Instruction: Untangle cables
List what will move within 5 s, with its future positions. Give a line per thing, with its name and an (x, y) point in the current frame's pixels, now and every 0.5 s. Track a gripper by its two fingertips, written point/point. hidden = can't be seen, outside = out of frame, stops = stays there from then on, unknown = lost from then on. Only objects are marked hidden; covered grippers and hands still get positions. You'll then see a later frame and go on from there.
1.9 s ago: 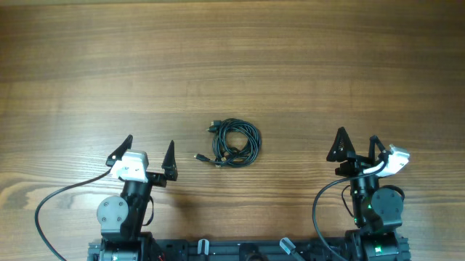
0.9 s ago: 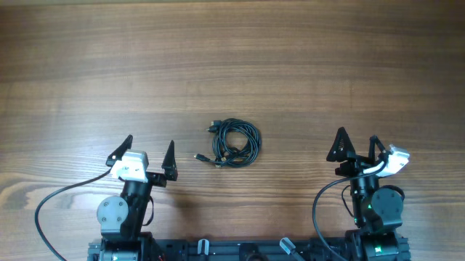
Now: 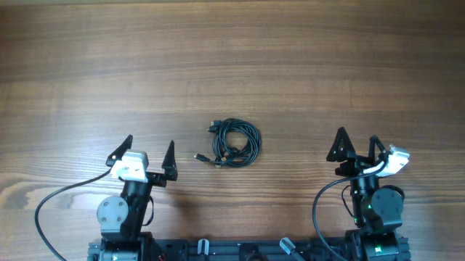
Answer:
robot's left gripper: (132, 136)/(170, 141) (132, 136)/(170, 141) (125, 133)/(166, 138) (131, 110)/(171, 114) (177, 94)/(212, 105) (195, 117)/(228, 131) (198, 121)/(230, 134) (195, 115)/(228, 128) (182, 104)/(217, 112) (185, 108)/(218, 118) (193, 115)/(220, 134)
robot's right gripper: (342, 129)/(372, 137) (342, 129)/(372, 137) (341, 129)/(372, 137) (341, 129)/(372, 137) (341, 129)/(372, 137) (337, 129)/(363, 135) (297, 131)/(321, 138) (268, 129)/(280, 145) (257, 144)/(285, 128) (253, 162)/(255, 139) (242, 170)/(241, 148)

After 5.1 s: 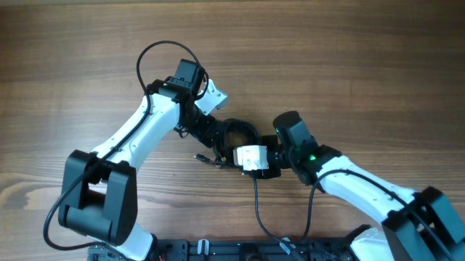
coiled black cable bundle: (234, 144) (234, 144) (234, 144) (234, 146) (234, 150) (240, 143) (243, 139) (248, 128) (254, 115) (248, 119) (231, 137)
robot's left gripper: (195, 119)/(219, 138) (204, 121)/(227, 142) (204, 123)/(227, 144) (204, 125)/(227, 145) (206, 125)/(228, 144) (214, 123)/(236, 140) (221, 121)/(241, 138) (201, 116)/(234, 130) (198, 101)/(233, 108) (192, 97)/(228, 100) (183, 90)/(219, 90)
robot's right gripper: (241, 168)/(239, 148) (237, 160)/(236, 149) (235, 158)/(235, 150) (233, 156)/(233, 156) (236, 157)/(236, 156) (248, 142)/(248, 141) (247, 135)/(247, 135) (253, 109)/(253, 109) (253, 105)/(253, 104) (243, 113)/(243, 112) (255, 126)/(260, 116)

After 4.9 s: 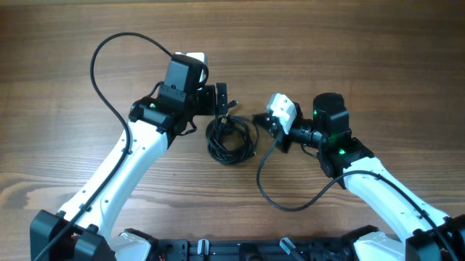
robot's left gripper: (188, 92)/(224, 92) (165, 89)/(201, 85) (160, 87)/(196, 84) (160, 86)/(196, 85) (160, 87)/(196, 85) (160, 88)/(196, 86) (160, 89)/(196, 87) (163, 89)/(199, 88) stops
robot's right gripper: (253, 118)/(254, 117) (236, 143)/(244, 125) (224, 138)/(232, 121) (218, 147)/(223, 129) (215, 140)/(216, 134) (214, 141)/(222, 122) (216, 139)/(228, 119) (214, 131)/(227, 113) (224, 137)/(234, 119) (220, 144)/(226, 122) (218, 147)/(220, 136)

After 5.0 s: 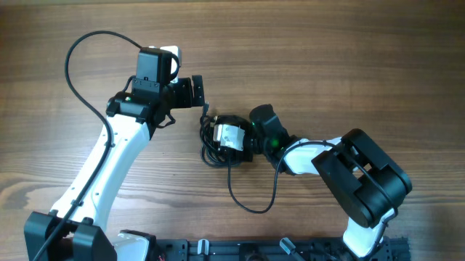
coiled black cable bundle: (224, 139) (224, 137) (218, 133) (208, 139) (199, 154) (195, 159) (195, 159) (195, 159) (217, 133) (232, 116) (232, 117)
robot's left gripper: (165, 87)/(201, 86) (165, 87)/(201, 86) (171, 91)/(204, 91) (182, 95)/(214, 101) (190, 91)/(213, 109) (169, 95)/(200, 102) (166, 95)/(199, 92) (174, 95)/(206, 93) (180, 95)/(212, 94) stops
robot's right gripper: (218, 147)/(220, 136) (218, 141)/(218, 140) (214, 125)/(214, 124) (215, 126)/(215, 125) (217, 127)/(217, 127) (228, 151)/(232, 135) (212, 177)/(206, 153) (203, 181)/(196, 162) (235, 145)/(235, 141) (225, 131)/(231, 106) (220, 123)/(223, 108)

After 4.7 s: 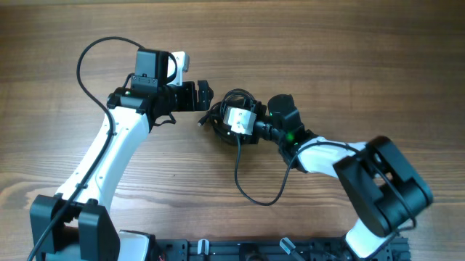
coiled black cable bundle: (232, 117) (232, 117) (230, 118) (219, 109) (209, 103) (205, 101) (204, 103) (208, 100) (206, 108) (206, 112) (206, 116)
robot's left gripper: (180, 94)/(212, 94) (180, 94)/(212, 94) (180, 95)/(212, 94) (163, 89)/(189, 85) (163, 84)/(184, 83) (177, 87)/(199, 88) (189, 88)/(210, 94) (165, 76)/(188, 87) (158, 75)/(183, 86) (169, 77)/(193, 89) (172, 78)/(195, 90)
robot's right gripper: (221, 128)/(227, 104) (221, 122)/(222, 114) (220, 117)/(221, 117) (217, 90)/(217, 90) (214, 94)/(214, 93) (211, 94)/(211, 93) (210, 93)/(210, 93) (217, 86)/(217, 85) (213, 98)/(213, 97) (213, 100)/(213, 100) (212, 101)/(212, 101)

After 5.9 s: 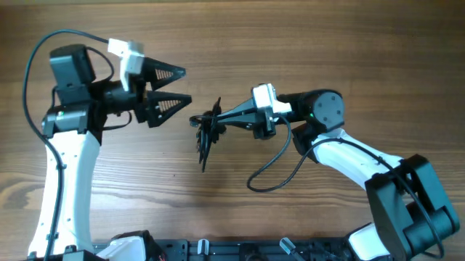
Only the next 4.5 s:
coiled black cable bundle: (209, 132) (207, 119) (208, 115) (208, 116) (209, 116) (211, 114) (213, 112) (227, 121) (225, 122) (230, 126)
robot's left gripper: (186, 72)/(191, 97) (192, 77)/(193, 102) (193, 79)/(194, 102) (211, 84)/(215, 106) (200, 79)/(200, 105) (202, 78)/(208, 100) (190, 70)/(207, 89) (174, 68)/(191, 84) stops
robot's right gripper: (217, 120)/(217, 120) (217, 104)/(217, 104) (218, 102)/(218, 102) (219, 103)/(219, 102) (220, 103)/(220, 103) (221, 107)/(221, 107) (218, 101)/(218, 101) (231, 119)/(231, 119) (222, 108)/(224, 107) (229, 120)/(249, 128)

